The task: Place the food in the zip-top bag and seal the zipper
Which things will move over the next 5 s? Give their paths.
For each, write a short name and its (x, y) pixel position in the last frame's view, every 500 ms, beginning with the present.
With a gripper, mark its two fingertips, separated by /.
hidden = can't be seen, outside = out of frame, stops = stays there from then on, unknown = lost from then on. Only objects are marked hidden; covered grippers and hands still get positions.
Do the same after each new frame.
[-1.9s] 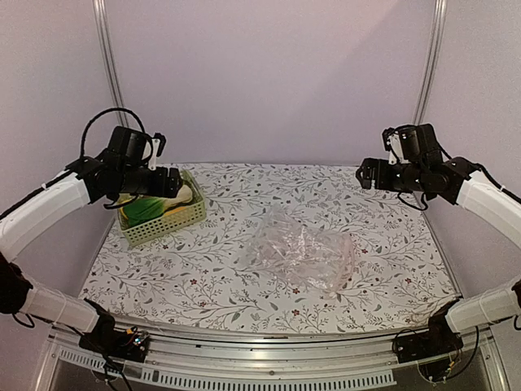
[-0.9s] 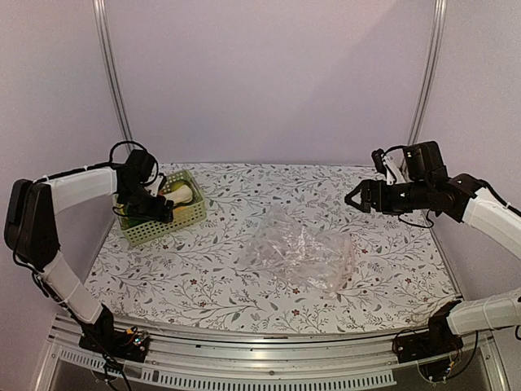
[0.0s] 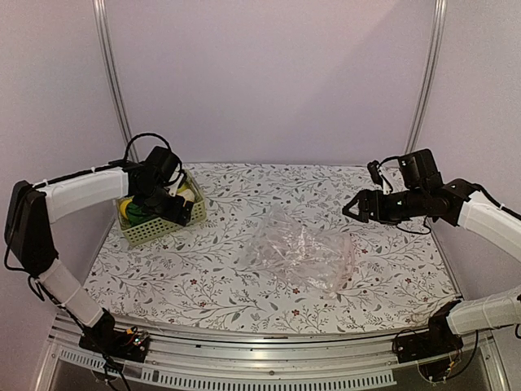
green plastic basket: (161, 210) (161, 210) (171, 230) (176, 235) stops
clear zip-top bag: (299, 252) (299, 252) (299, 252) (297, 252) (296, 246) (329, 164) (303, 198) (291, 198) (284, 200) (291, 196) (331, 172)
green and white bok choy: (157, 207) (157, 207) (177, 227) (185, 232) stops
orange mango: (177, 209) (179, 209) hidden hidden (203, 218) stops
green-yellow round fruit: (179, 187) (180, 187) (171, 204) (167, 213) (164, 217) stops
yellow lemon: (129, 208) (129, 208) (148, 244) (157, 257) (162, 260) stops
robot's left gripper: (162, 212)/(189, 220) (151, 218)/(174, 226) (188, 228)/(209, 236) (229, 216)/(254, 225) (238, 203)/(262, 210) (250, 203)/(275, 208) (284, 178)/(309, 178) (292, 183)/(313, 181) (301, 186)/(301, 186) (303, 185)/(305, 185) (296, 172)/(318, 174)
robot's right gripper: (343, 212)/(365, 215) (346, 219)/(367, 223) (349, 234)/(370, 238) (357, 258)/(370, 263) (344, 261)/(345, 262) (372, 157)/(372, 157) (335, 198)/(335, 198) (318, 186)/(318, 186) (312, 181)/(320, 182) (326, 186)/(326, 186) (348, 177)/(349, 177)

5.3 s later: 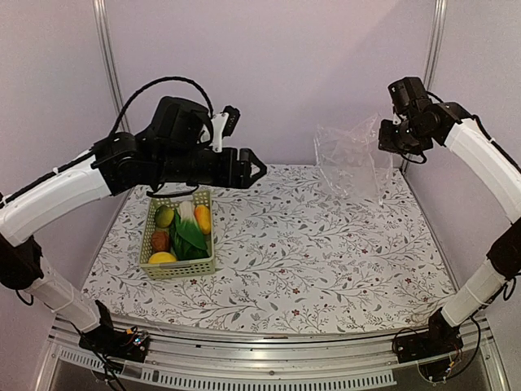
clear zip-top bag: (353, 159) (337, 186) (321, 213) (315, 203) (307, 190) (308, 191) (306, 187) (299, 183) (292, 184) (352, 152) (340, 196)
robot's left gripper: (238, 170)/(264, 170) (178, 217)/(202, 210) (186, 237)/(206, 230) (232, 194)/(253, 187) (276, 187)/(294, 183) (286, 185)/(286, 185) (290, 178)/(290, 178) (290, 169)/(290, 169) (287, 169)/(292, 164) (258, 173)/(275, 165) (186, 231)/(211, 225)
robot's right gripper: (388, 144)/(388, 144) (345, 191)/(346, 191) (307, 214)/(307, 214) (297, 179)/(299, 179) (296, 184)/(299, 184) (298, 193)/(309, 191) (312, 199)/(329, 196) (314, 192)/(332, 189) (331, 184)/(331, 184) (392, 128)/(393, 128) (360, 196)/(360, 196)

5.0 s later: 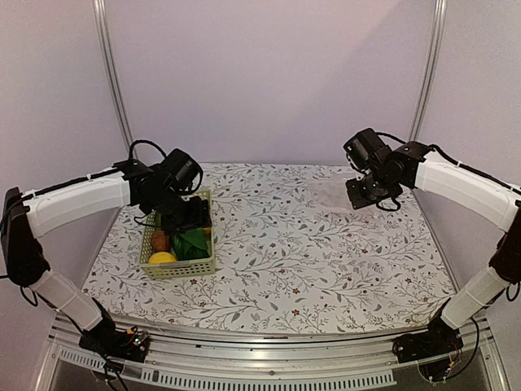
clear zip-top bag: (340, 195) (335, 199) (336, 199) (336, 199) (334, 198) (331, 198) (326, 198) (324, 199) (329, 202) (327, 185) (362, 189)
green and white bok choy: (188, 231) (188, 231) (187, 230) (184, 212) (228, 202) (284, 219) (295, 212) (307, 204) (318, 201) (327, 196) (367, 202)
robot's left gripper: (186, 231)/(211, 225) (177, 244)/(202, 236) (192, 240)/(200, 236) (182, 212)/(183, 211) (229, 194)/(229, 194) (285, 234)/(285, 234) (301, 225)/(302, 225) (304, 200)/(305, 199) (312, 194)/(321, 181) (301, 145)/(315, 126) (230, 173)/(249, 163)
robot's right gripper: (360, 196)/(360, 196) (346, 204)/(346, 204) (347, 202)/(348, 202) (348, 203)/(349, 203) (346, 196)/(346, 196) (337, 200)/(337, 200) (324, 203)/(325, 203) (321, 207)/(321, 207) (313, 191)/(313, 191) (357, 170)/(357, 170) (389, 143)/(389, 143)

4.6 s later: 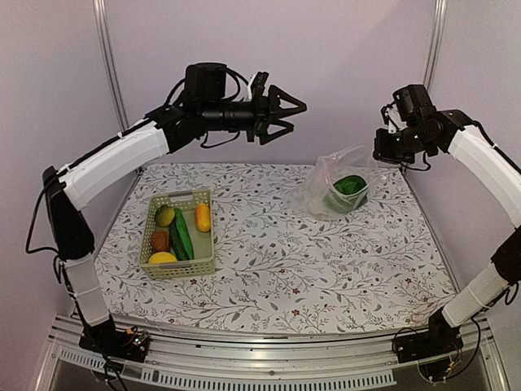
clear zip-top bag: (339, 183) (370, 191) (378, 177) (352, 187) (336, 194) (338, 195) (338, 196) (337, 199) (333, 205) (329, 211) (329, 210)
green and white bok choy: (347, 194) (374, 205) (375, 189) (354, 196) (339, 201) (338, 203) (337, 205) (335, 209) (328, 217) (322, 222) (321, 221)
orange mango: (203, 218) (203, 218) (203, 218) (203, 218) (204, 217) (202, 213) (215, 193) (273, 181) (309, 201) (319, 204) (335, 215)
robot's left gripper: (292, 127)/(304, 108) (216, 199)/(237, 193) (185, 216)/(208, 214) (186, 219)/(207, 216) (194, 225)/(212, 222) (197, 222)/(210, 220) (191, 193)/(204, 188) (272, 193)/(282, 191) (302, 216)/(312, 212) (310, 214)/(320, 206) (310, 209)/(325, 196)
robot's right gripper: (376, 155)/(376, 155) (386, 162)/(387, 162) (393, 143)/(393, 143) (374, 151)/(374, 151) (341, 191)/(341, 191) (339, 189)/(339, 189) (343, 189)/(343, 189) (340, 192)/(340, 192) (327, 193)/(327, 193) (316, 197)/(317, 197) (318, 194)/(318, 194)

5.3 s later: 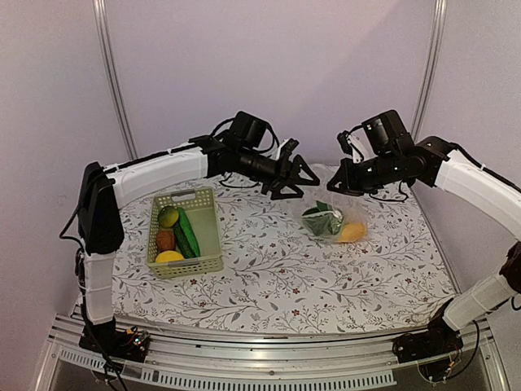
clear zip-top bag: (329, 208) (331, 203) (337, 200) (337, 201) (338, 203) (338, 203) (338, 203) (335, 204) (330, 205) (328, 208) (326, 204)
green and white bok choy: (322, 220) (330, 220) (337, 217) (337, 217) (337, 218) (337, 218) (337, 218) (333, 219) (327, 221) (320, 220) (319, 218)
orange mango: (351, 232) (356, 229) (362, 223) (362, 224) (362, 225) (362, 225) (362, 225) (359, 227) (354, 231) (347, 234) (347, 235)
green-yellow round fruit: (168, 217) (168, 217) (168, 217) (168, 217) (168, 217) (168, 217) (175, 199) (244, 184) (294, 193) (327, 197) (350, 215)
robot's left gripper: (303, 195)/(318, 183) (248, 184)/(265, 177) (172, 208)/(196, 205) (161, 203)/(187, 205) (159, 211)/(179, 215) (163, 212)/(177, 215) (171, 193)/(186, 193) (259, 164)/(271, 163) (305, 182)/(315, 181) (318, 191)/(333, 189) (315, 178)/(334, 174)
robot's right gripper: (329, 187)/(329, 187) (349, 182)/(349, 182) (353, 181)/(353, 181) (351, 182)/(351, 182) (352, 186)/(352, 186) (351, 186)/(351, 186) (350, 186)/(351, 186) (347, 184)/(348, 184) (332, 180)/(333, 180) (328, 183)/(328, 183) (334, 175)/(334, 175)

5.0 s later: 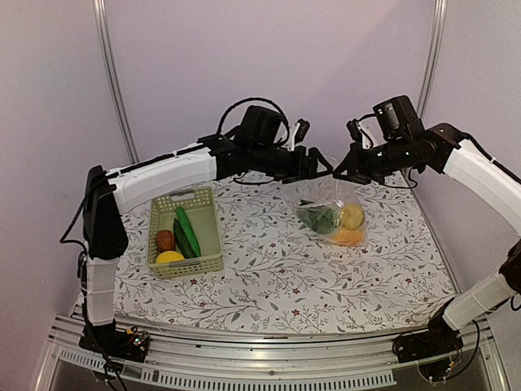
brown potato: (165, 240) (165, 240) (165, 240) (165, 240) (165, 240) (168, 241) (171, 220) (227, 209) (285, 201) (320, 198) (338, 217)
robot's left gripper: (314, 175)/(333, 171) (267, 168)/(287, 166) (179, 217)/(202, 216) (160, 234)/(187, 238) (154, 236)/(179, 240) (158, 241)/(178, 243) (161, 220)/(180, 221) (231, 163)/(249, 162) (297, 192)/(311, 194) (313, 200)/(331, 196) (313, 185)/(334, 178)

